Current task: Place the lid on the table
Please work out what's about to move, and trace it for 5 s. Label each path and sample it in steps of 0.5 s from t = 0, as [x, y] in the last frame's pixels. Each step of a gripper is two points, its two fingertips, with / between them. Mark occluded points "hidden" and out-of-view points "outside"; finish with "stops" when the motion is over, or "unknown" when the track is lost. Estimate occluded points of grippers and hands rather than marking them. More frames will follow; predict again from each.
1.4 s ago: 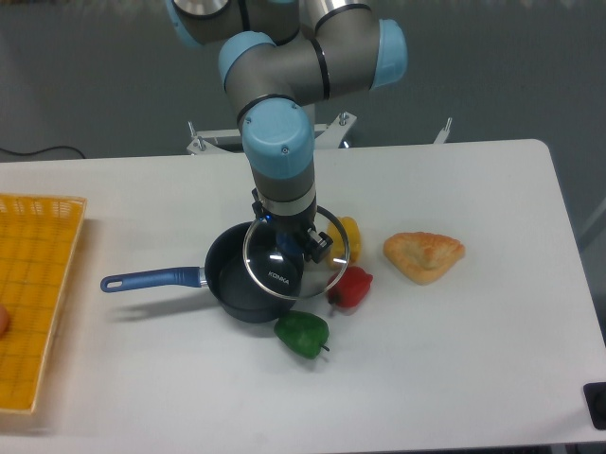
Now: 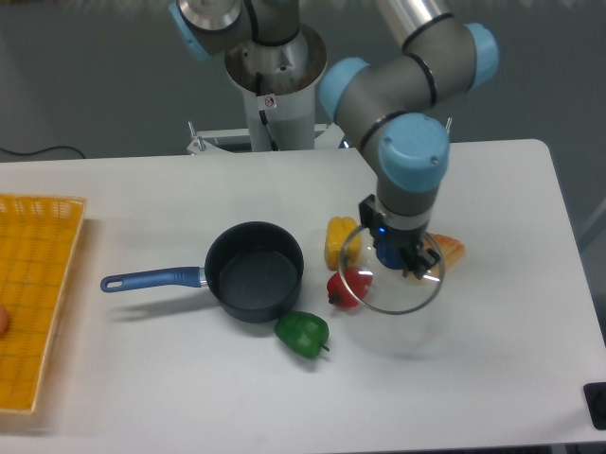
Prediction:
glass lid with blue knob: [392, 267] [419, 287] [436, 306] [446, 320] [442, 325] [435, 332] [429, 334] [424, 335] [419, 336] stops
gripper: [400, 267]/[384, 251] [428, 287]/[412, 271] [450, 305]/[433, 289] [457, 322]/[441, 306] [453, 326]/[437, 310] [444, 334]/[428, 318] [437, 335]/[422, 320] [430, 337]/[414, 321] [428, 337]/[413, 321] [426, 338]/[410, 322] [429, 342]/[406, 319]

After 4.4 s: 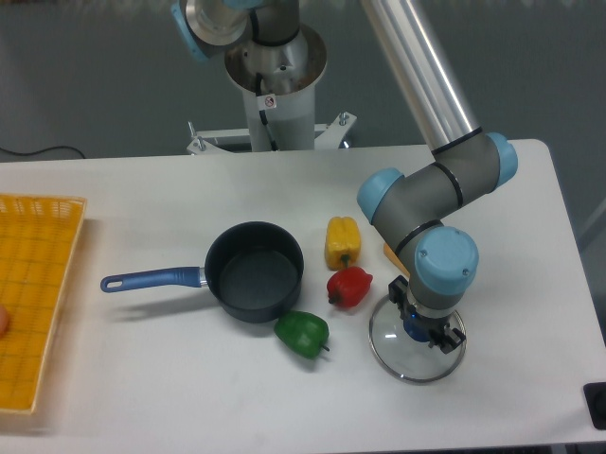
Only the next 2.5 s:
gripper: [426, 338]/[410, 322] [429, 341]/[407, 319] [431, 343]/[405, 317] [435, 346]/[402, 313] [438, 347]/[401, 310] [442, 325]/[404, 289]

